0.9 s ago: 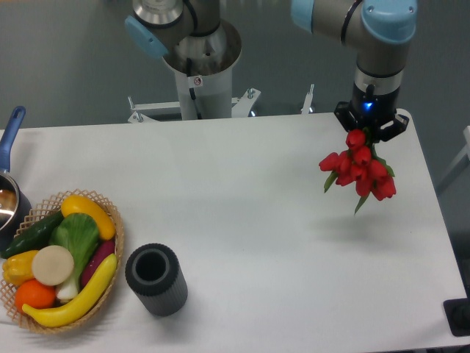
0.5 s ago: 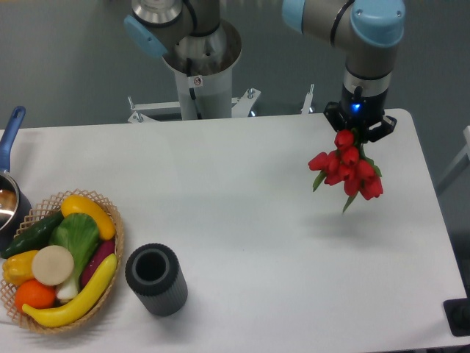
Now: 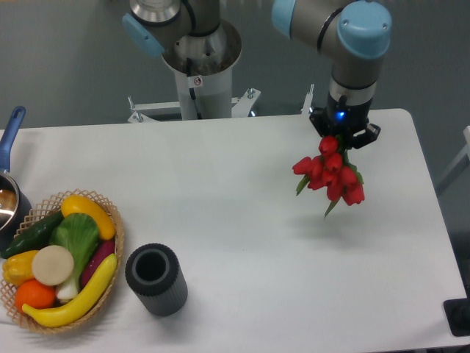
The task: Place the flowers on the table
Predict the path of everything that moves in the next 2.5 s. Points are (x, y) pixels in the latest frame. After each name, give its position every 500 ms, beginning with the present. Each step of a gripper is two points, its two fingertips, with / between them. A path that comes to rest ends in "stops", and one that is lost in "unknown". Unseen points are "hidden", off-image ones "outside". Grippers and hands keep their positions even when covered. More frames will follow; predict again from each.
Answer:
bunch of red tulips: (331, 173) (305, 192) (281, 214) (276, 221) (270, 228) (266, 233)
gripper: (346, 150)/(335, 147) (320, 171)/(310, 167) (297, 195)/(285, 190) (291, 209)/(276, 202) (308, 213)/(272, 197) (336, 200)/(297, 187)

